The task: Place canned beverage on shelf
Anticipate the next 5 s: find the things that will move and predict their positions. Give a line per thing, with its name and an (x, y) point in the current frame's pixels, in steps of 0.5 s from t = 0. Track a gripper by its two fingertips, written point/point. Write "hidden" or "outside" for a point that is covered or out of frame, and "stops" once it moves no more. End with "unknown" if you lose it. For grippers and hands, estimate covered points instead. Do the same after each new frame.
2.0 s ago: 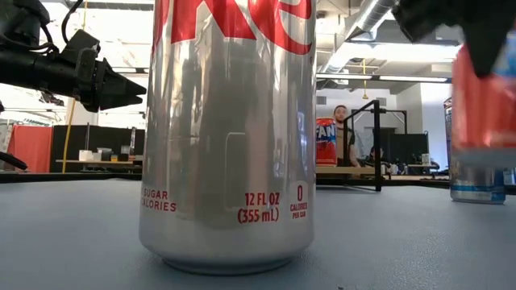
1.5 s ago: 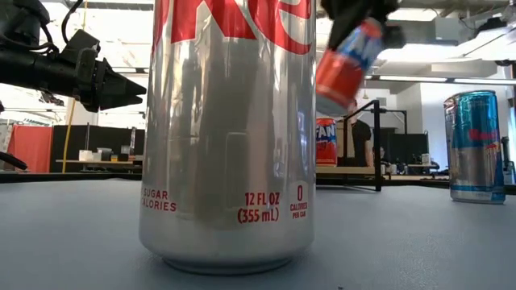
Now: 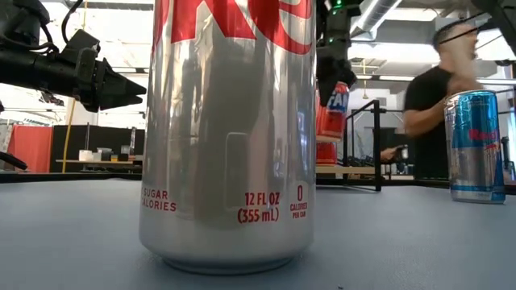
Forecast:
orange Fanta can: (332, 111) (331, 128) (331, 136) stops
robot's right gripper: (327, 105)/(336, 110) (327, 127)/(336, 129) (326, 128)/(337, 131) (326, 122)/(340, 126) (327, 77)/(334, 84) (337, 110)/(337, 110) (332, 127)/(332, 127) (327, 127)/(327, 127) (327, 127)/(327, 127) (323, 87)/(323, 87) outside

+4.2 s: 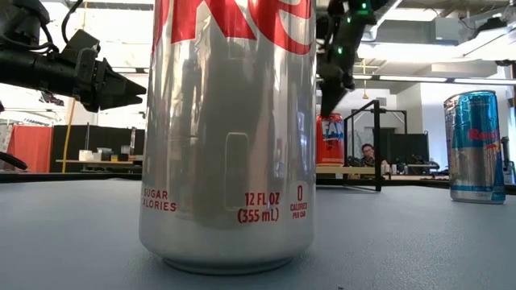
robot's right gripper: (323, 118)/(323, 118) (336, 59)/(336, 59) outside (462, 2)/(463, 4) (439, 41)/(443, 52) (437, 50)/(439, 66) (449, 71)/(435, 87) (493, 43)/(486, 63) (488, 51)/(472, 65) (482, 70)/(462, 78) (467, 79)/(450, 85)

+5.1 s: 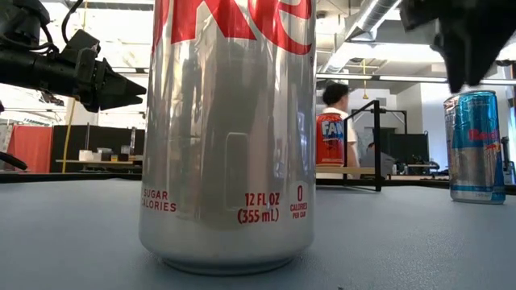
blue and silver Red Bull can: (475, 147) (475, 147) (475, 147) (473, 133) (407, 95) hidden hidden hidden hidden hidden hidden
robot's right gripper: (474, 87)/(456, 93) (478, 107)/(460, 111) (480, 110)/(463, 115) (477, 97)/(467, 101) (360, 58)/(361, 67) (269, 90)/(272, 95) (269, 108)/(272, 112) (275, 109)/(276, 111) (274, 109)/(275, 112) (276, 79)/(278, 84) (287, 72)/(296, 80)

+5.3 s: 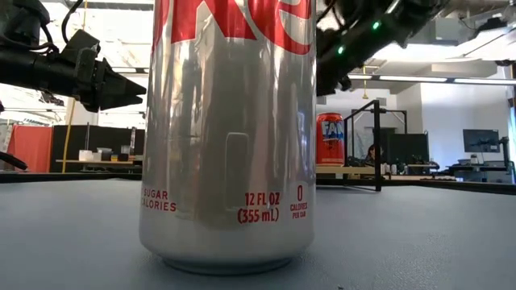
robot's right gripper: (279, 96)/(295, 99) (279, 125)/(280, 125) (276, 129)/(276, 129) (262, 119)/(262, 119) (261, 120)/(261, 120) (254, 119)/(254, 119) (243, 115)/(243, 115) (235, 116)/(235, 116) (233, 113)/(233, 113) (231, 109)/(231, 109) (235, 113)/(235, 113)

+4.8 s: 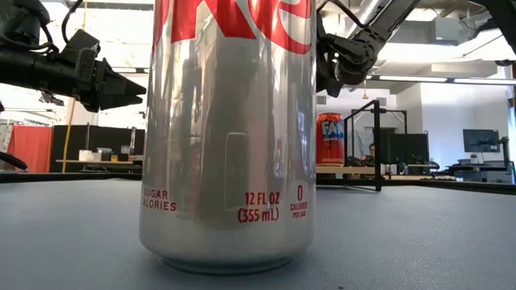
robot's right gripper: (236, 113)/(236, 113) (234, 107)/(234, 107) (229, 102)/(229, 102) (226, 109)/(226, 109) (222, 106)/(222, 106) (215, 97)/(215, 97) (216, 97)/(216, 97) (223, 74)/(223, 74) outside outside outside

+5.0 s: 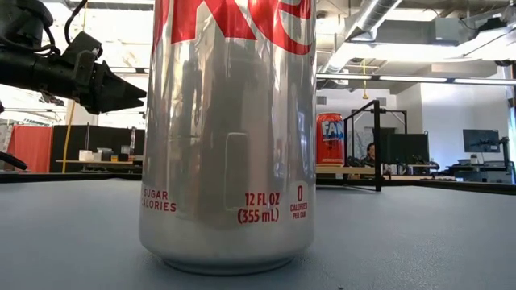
robot's right gripper: outside outside outside outside outside (306, 61)/(314, 67) (278, 68)/(281, 73) (294, 102)/(290, 104) (297, 92)/(288, 97) (309, 107)/(301, 113) (306, 107)/(300, 113)

